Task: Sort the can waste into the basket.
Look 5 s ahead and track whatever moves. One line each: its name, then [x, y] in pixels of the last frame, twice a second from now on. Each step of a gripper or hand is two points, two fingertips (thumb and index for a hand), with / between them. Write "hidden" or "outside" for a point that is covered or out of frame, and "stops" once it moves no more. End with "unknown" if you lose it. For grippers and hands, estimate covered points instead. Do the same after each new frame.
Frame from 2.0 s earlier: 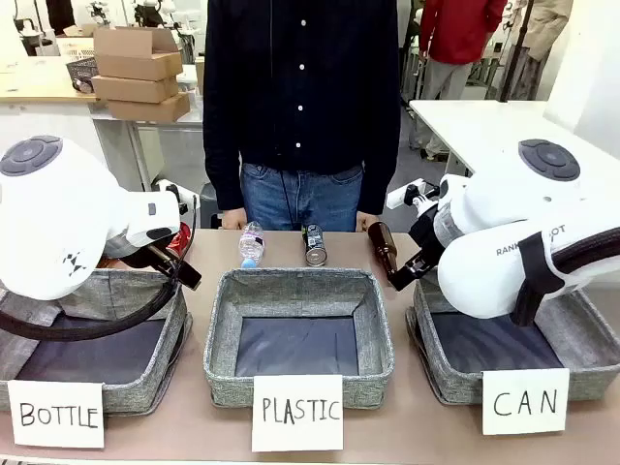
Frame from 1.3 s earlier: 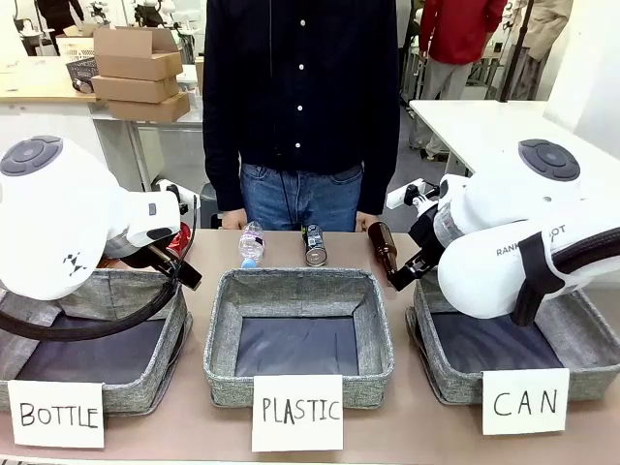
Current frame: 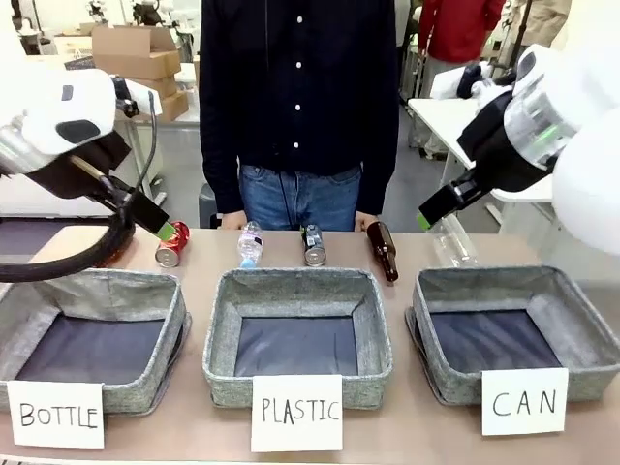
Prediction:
dark brown glass bottle: [384, 250] [384, 250] [384, 250] [384, 250] [357, 201] [305, 2] [301, 2] [298, 1] [295, 1] hidden [115, 314]
hand on the left: [241, 228]/[234, 233] [243, 229]/[236, 234] [241, 229]/[234, 234] [243, 229]/[236, 234] [239, 228]/[232, 233] [239, 228]/[232, 233] [256, 141]/[255, 149] [273, 54]/[277, 64] [258, 1]/[259, 8] [190, 118]/[165, 123] [141, 301]/[90, 320]
hand on the right: [357, 231]/[365, 233] [359, 232]/[367, 234] [349, 208]/[353, 221] [369, 245]/[397, 255] [342, 201]/[373, 212] [294, 3]/[310, 0] [299, 3]/[311, 0] [303, 3]/[311, 0] [314, 73]/[322, 75] [341, 196]/[347, 203] [358, 224]/[362, 228]
robot's left gripper: [169, 235]/[130, 210] [154, 197]/[134, 194] [138, 155]/[144, 185] [134, 159]/[140, 189] [137, 163]/[137, 192] [182, 198]/[154, 214] [175, 183]/[153, 200] [111, 162]/[95, 171] [111, 162]/[95, 171] [111, 162]/[95, 171] [94, 161]/[79, 165]
robot's right gripper: [466, 199]/[423, 221] [472, 188]/[444, 178] [484, 183]/[494, 124] [486, 191]/[494, 132] stops

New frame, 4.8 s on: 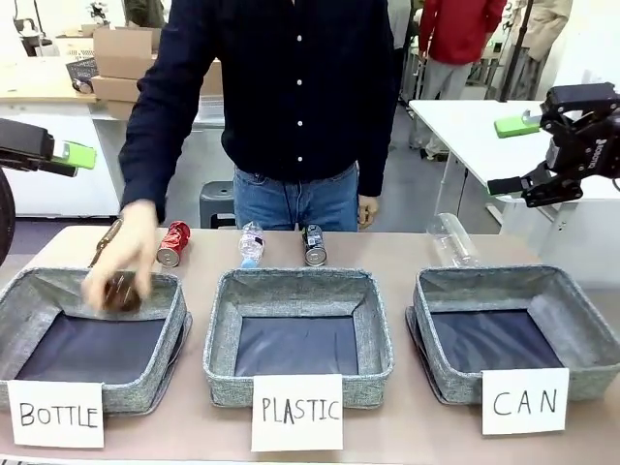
dark brown glass bottle: [121, 293] [106, 347] [92, 350] [79, 353] [74, 355] stops
large clear plastic bottle: [454, 243] [454, 243] [454, 243] [454, 243] [454, 243] [400, 167] [346, 92] [302, 31] hidden [285, 318] [294, 341]
red soda can: [173, 243] [173, 243] [173, 243] [173, 243] [173, 243] [173, 243] [173, 243] [174, 243] [175, 242] [173, 236] [170, 223]
hand on the left: [143, 295]/[97, 308] [137, 308]/[79, 337] [173, 276]/[136, 296] [208, 243]/[192, 254] [227, 231]/[219, 237] [230, 230]/[223, 237] [234, 230]/[227, 237] [237, 230]/[229, 236] [235, 229]/[227, 236] [232, 228]/[224, 234] [228, 230]/[220, 235]
hand on the right: [360, 224]/[364, 228] [355, 225]/[357, 230] [347, 227]/[352, 231] [340, 229]/[347, 232] [340, 230]/[348, 233] [320, 151]/[330, 158] [300, 73]/[313, 83] [290, 7]/[304, 17] [300, 86]/[316, 95] [291, 279]/[300, 307] [320, 261]/[323, 276]
robot's left gripper: [105, 162]/[89, 169] [85, 144]/[92, 150] [71, 145]/[87, 153] [141, 183]/[114, 184] [183, 226]/[150, 227] [196, 222]/[164, 225] [187, 246]/[155, 251] [198, 246]/[168, 250] [193, 249]/[173, 251] [187, 248]/[178, 249] [183, 222]/[183, 222]

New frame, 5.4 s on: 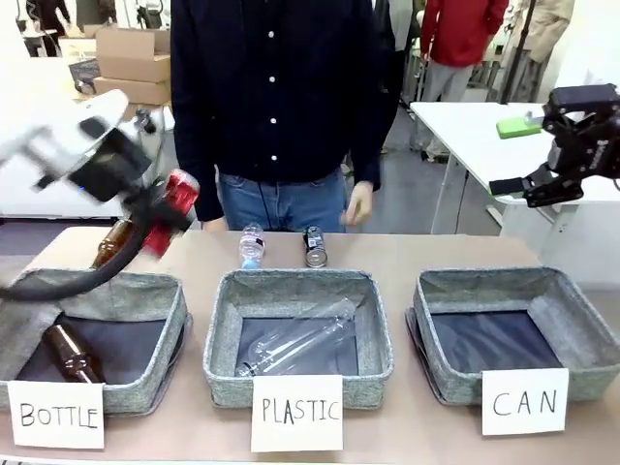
red soda can: [168, 213] [211, 223] [305, 223] [496, 226] [511, 269] [506, 280] [506, 313] [507, 334] stops
hand on the left: [226, 232]/[218, 237] outside outside [177, 222]/[159, 225] [130, 225]/[96, 225] [165, 195]/[134, 195] [238, 73]/[218, 73] [277, 0]/[265, 0] [266, 0]/[255, 0] [258, 0]/[247, 0] [256, 0]/[245, 0]
hand on the right: [343, 220]/[352, 224] [337, 226]/[345, 229] [333, 231]/[340, 234] [333, 232]/[341, 234] outside [359, 231]/[366, 233] [358, 231]/[365, 233] [353, 231]/[361, 233] stops
robot's left gripper: [189, 237]/[189, 237] [175, 266]/[175, 266] [322, 252]/[322, 252] [545, 246]/[545, 246] [520, 303]/[520, 303] [521, 310]/[516, 282] [517, 311]/[513, 288] [496, 303]/[489, 275] [396, 287]/[390, 276] [269, 233]/[270, 236] [155, 164]/[162, 191]
robot's right gripper: [488, 187]/[497, 129] [488, 188]/[496, 129] outside/[618, 171] outside outside outside outside outside outside/[618, 186] [531, 201]/[510, 177] [408, 189]/[401, 123]

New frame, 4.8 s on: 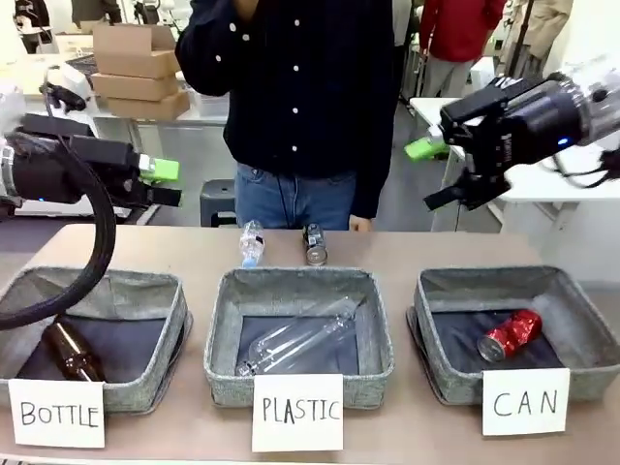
amber glass bottle: hidden hidden [240, 206] [201, 252] [137, 328] [123, 343] stops
hand on the left: [257, 0]/[246, 0] [256, 0]/[244, 0] [243, 137]/[224, 162] [208, 216]/[183, 244] [156, 257]/[128, 272] [169, 254]/[146, 265] [197, 241]/[182, 249] [219, 229]/[212, 235] [225, 225]/[216, 231] [242, 191]/[230, 201] [248, 104]/[236, 109]
hand on the right: [351, 230]/[359, 232] [350, 232]/[358, 234] [349, 231]/[358, 234] [349, 231]/[357, 233] [349, 231]/[357, 233] [344, 230]/[352, 233] [337, 230]/[346, 233] [333, 230]/[342, 232] [341, 230]/[349, 232] [355, 230]/[363, 233] [355, 230]/[363, 233]
robot's left gripper: [185, 179]/[189, 200] [169, 172]/[175, 197] stops
robot's right gripper: [430, 209]/[413, 162] [408, 187]/[401, 119] [406, 193]/[397, 128] [408, 193]/[398, 128] [359, 215]/[324, 185] [358, 214]/[322, 191] [358, 214]/[322, 191] [357, 214]/[321, 198] [333, 244]/[298, 237] [330, 247]/[296, 244] [316, 249]/[311, 249]

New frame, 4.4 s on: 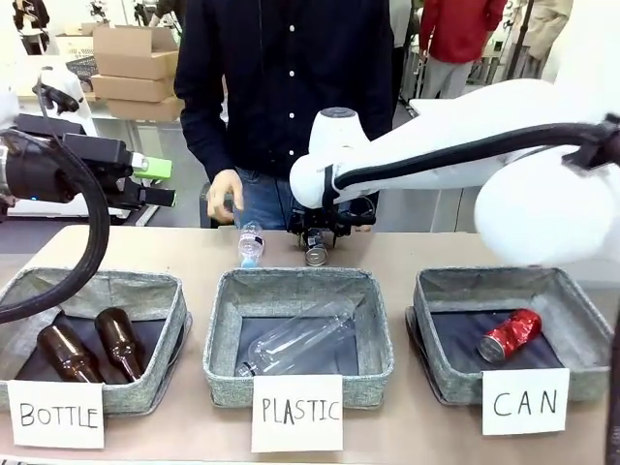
red soda can: [510, 335] [510, 335] [510, 335] [510, 335] [510, 335] [510, 335] [510, 335] [515, 338] [522, 341] stops
black Pepsi can: [314, 245] [315, 245] [316, 245] [324, 237] [406, 227] [478, 250] [513, 294] [502, 320] [480, 341] [476, 345] [476, 345]
small water bottle with blue cap: [251, 245] hidden hidden hidden hidden hidden [248, 299] [246, 316] [243, 338] stops
hand on the left: [240, 208]/[229, 219] [247, 121]/[235, 128] [254, 35]/[241, 36] [257, 0]/[244, 0] [259, 0]/[247, 0] [264, 96]/[240, 99] [270, 256]/[227, 264] [266, 246]/[236, 257] [260, 194]/[251, 207] [232, 221]/[224, 228] [221, 230]/[213, 236]
hand on the right: [356, 230]/[363, 232] [355, 230]/[363, 233] [355, 230]/[362, 233] [352, 231]/[360, 233] [350, 231]/[358, 234] [352, 231]/[361, 234] [356, 231]/[364, 234] [353, 231]/[361, 233] [348, 231]/[356, 233] [338, 230]/[345, 233] [334, 230]/[341, 232]
robot's right gripper: [332, 247]/[298, 244] [323, 247]/[303, 246] [323, 248]/[306, 248] [325, 247]/[309, 246] [396, 222]/[378, 221] [498, 268]/[476, 264] [527, 299]/[486, 291] [523, 290]/[479, 282] [521, 284]/[475, 272] [485, 229]/[470, 191] [483, 233]/[466, 197]

